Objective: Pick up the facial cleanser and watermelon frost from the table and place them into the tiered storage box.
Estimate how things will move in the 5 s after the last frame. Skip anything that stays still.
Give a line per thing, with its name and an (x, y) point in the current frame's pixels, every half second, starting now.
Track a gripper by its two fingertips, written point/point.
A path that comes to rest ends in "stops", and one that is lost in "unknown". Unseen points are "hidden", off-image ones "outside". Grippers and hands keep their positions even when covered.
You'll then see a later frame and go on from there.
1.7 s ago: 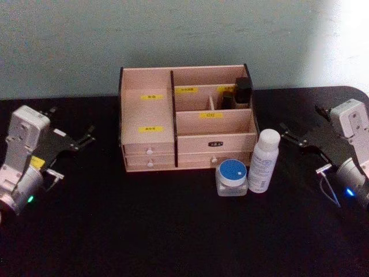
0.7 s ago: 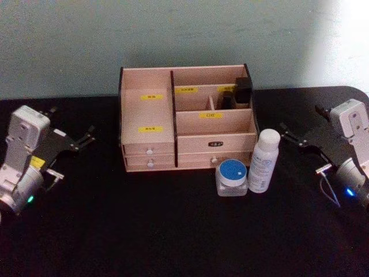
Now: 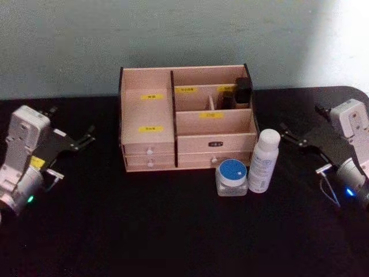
robot's right gripper: (284, 124)/(317, 105) (284, 124)/(317, 105) (284, 124)/(318, 105) (287, 140)/(320, 121) (285, 164)/(315, 143) (266, 174)/(294, 153) (256, 167)/(284, 147) (248, 163)/(276, 144) (247, 161)/(274, 143) (248, 159)/(271, 144) (252, 157)/(268, 146)

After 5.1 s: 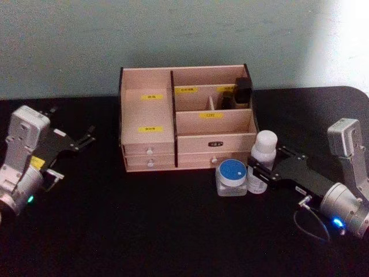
white cleanser bottle: (262, 162) (270, 151) (254, 124) (238, 96) (222, 73) (205, 70) (200, 74) (198, 80) (199, 87) (199, 90) (200, 92)
robot's right gripper: (252, 157)/(268, 146) (260, 146)/(277, 134) (260, 111)/(277, 99) (236, 86)/(253, 74) (210, 66)/(226, 55) (195, 63)/(211, 53) (189, 66)/(205, 56) (189, 73)/(204, 64) (189, 82)/(204, 72) (190, 86)/(205, 76) (189, 86)/(205, 76)

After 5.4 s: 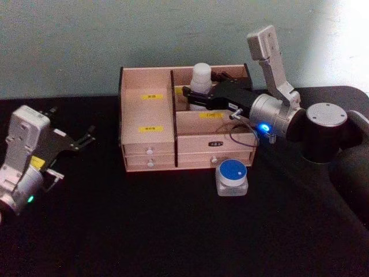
robot's right gripper: (186, 88)/(209, 73) (185, 88)/(210, 72) (198, 93)/(223, 75) (215, 137)/(238, 114) (225, 171)/(246, 146) (228, 182)/(250, 157) (229, 186)/(250, 161) (226, 184)/(247, 160) (221, 179)/(242, 156) (220, 180)/(241, 158) (220, 181)/(240, 158)

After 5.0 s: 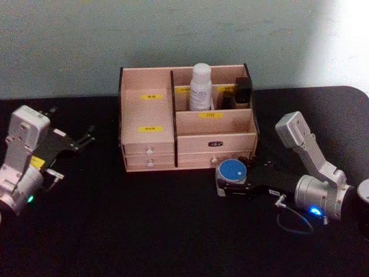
clear jar with blue lid: (232, 178) (232, 178) (232, 177) (229, 167) (220, 133) (197, 106) (174, 94) (158, 92) (151, 98) (150, 104) (149, 107)
robot's right gripper: (220, 181)/(240, 158) (222, 177)/(237, 161) (223, 176)/(238, 159) (221, 167)/(236, 148) (213, 134)/(229, 115) (187, 104)/(204, 86) (163, 90)/(179, 73) (145, 89)/(162, 73) (141, 95)/(156, 79) (139, 103)/(154, 87) (139, 105)/(154, 89)

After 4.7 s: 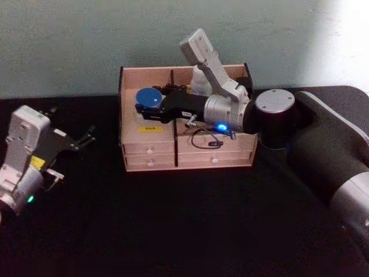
robot's right gripper: (139, 105)/(154, 89) (139, 104)/(154, 88) (136, 107)/(157, 85) (136, 106)/(158, 84) (138, 82)/(160, 59) (175, 51)/(202, 30) (247, 41)/(280, 28) (272, 79)/(305, 69) (278, 101)/(310, 92) (271, 114)/(302, 105) (271, 114)/(302, 105)

